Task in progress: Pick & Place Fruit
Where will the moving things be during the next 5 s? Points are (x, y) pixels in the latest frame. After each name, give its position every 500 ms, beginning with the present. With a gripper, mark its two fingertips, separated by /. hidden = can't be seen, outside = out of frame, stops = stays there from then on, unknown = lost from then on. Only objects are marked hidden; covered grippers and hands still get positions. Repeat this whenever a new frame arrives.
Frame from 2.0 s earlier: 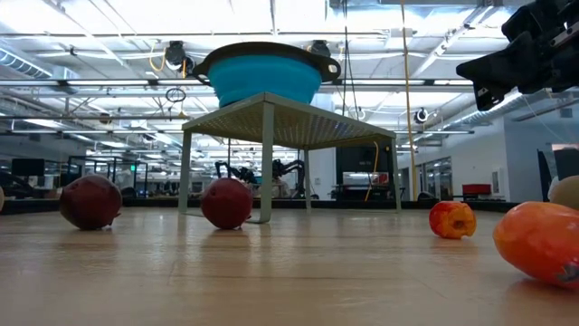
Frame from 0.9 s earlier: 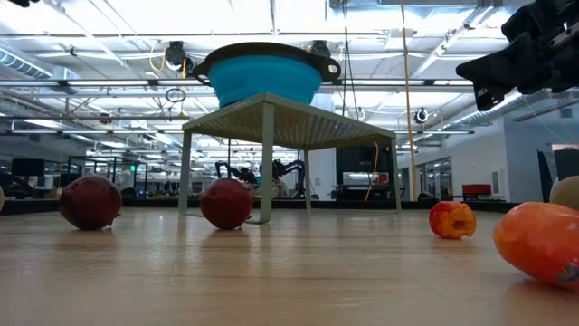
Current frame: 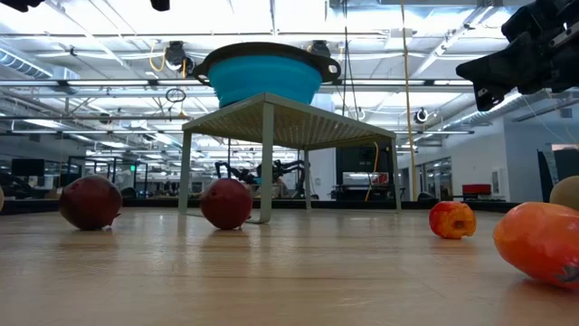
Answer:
red and yellow mango: hidden hidden (223, 0) (230, 0) (252, 2) (272, 14) (279, 33) (280, 53) hidden hidden hidden
robot's left gripper: outside outside outside outside outside (281, 25)/(288, 17) (278, 43)/(285, 33) (279, 65)/(286, 57) (276, 81)/(283, 75) (275, 81)/(281, 77) (269, 88)/(275, 84)

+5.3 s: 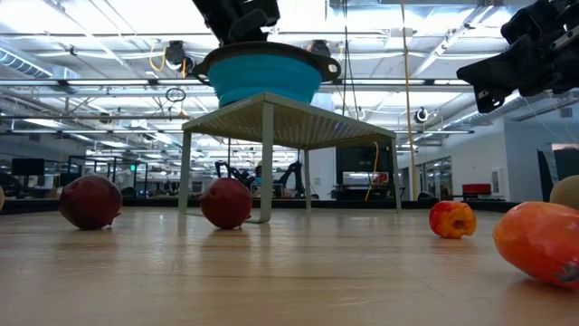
robot's left gripper: (268, 88)/(274, 84) (266, 89)/(274, 85) (265, 90)/(275, 84) (261, 73)/(273, 66) (249, 27)/(261, 10) outside outside outside (49, 16)/(50, 10) (28, 33)/(45, 4) (20, 40)/outside

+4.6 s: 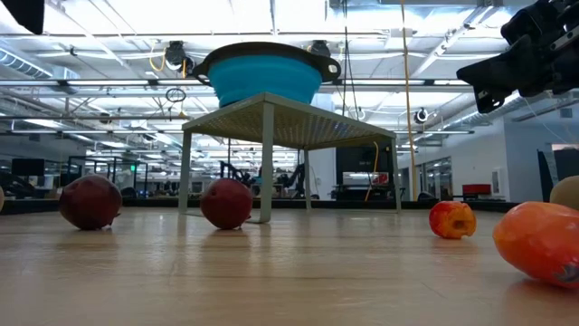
robot's left gripper: (26, 35)/(47, 0) (20, 41)/outside outside outside outside outside outside outside outside outside outside

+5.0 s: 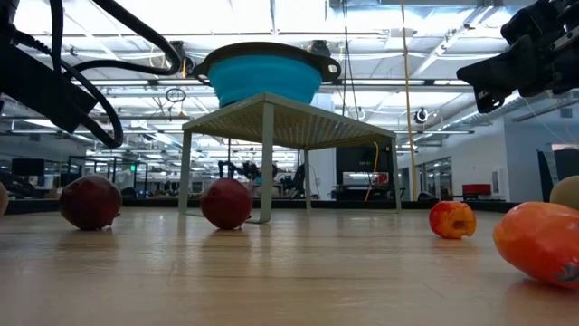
brown kiwi: (0, 198) (2, 184) (68, 74) (128, 14) (143, 1) hidden hidden hidden (203, 22) (216, 19) (236, 0)
robot's left gripper: outside outside (64, 94)/(81, 78) (126, 47)/(155, 15) outside outside (162, 13)/outside (187, 67)/(178, 36) (223, 51)/(202, 58) (227, 50)/(212, 55) outside

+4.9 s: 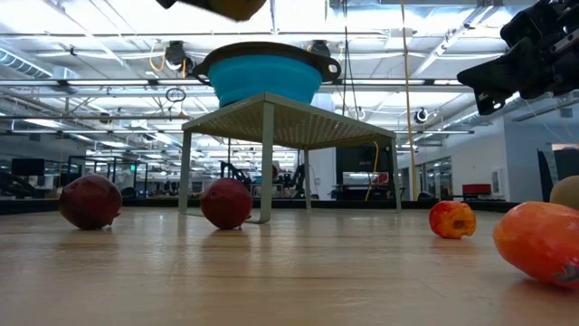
brown kiwi: (236, 0) hidden (265, 0) (263, 24) (264, 41) (267, 43) (271, 41) (271, 45) (272, 49) hidden hidden
robot's left gripper: (253, 11)/outside outside (270, 0)/outside (256, 44)/(264, 41) (256, 63)/(261, 62) (261, 59)/(265, 54) (265, 66)/(268, 60) (264, 71)/(267, 66) stops

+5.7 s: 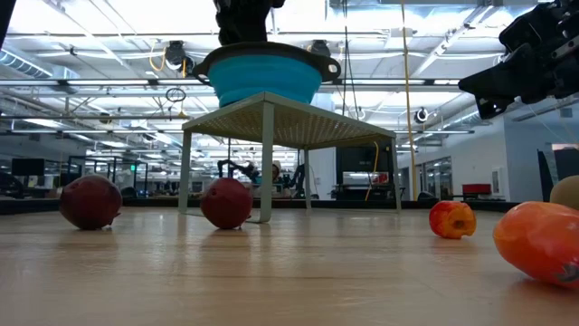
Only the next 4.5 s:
robot's left gripper: (260, 72)/(268, 64) (247, 44)/(256, 32) (247, 22)/(247, 21) (245, 19)/(245, 18) (237, 22)/(237, 22) (202, 2)/(202, 1) (165, 16)/(165, 15) (137, 23)/(137, 23) (121, 35)/(121, 34) (111, 40)/(110, 40)
robot's right gripper: (461, 85)/(461, 85) (460, 82)/(460, 82) (460, 82)/(460, 82) (461, 85)/(461, 85) (472, 78)/(472, 78) (466, 76)/(466, 76) (443, 60)/(443, 60) (453, 36)/(453, 36) (486, 21)/(486, 21) (508, 52)/(507, 52)

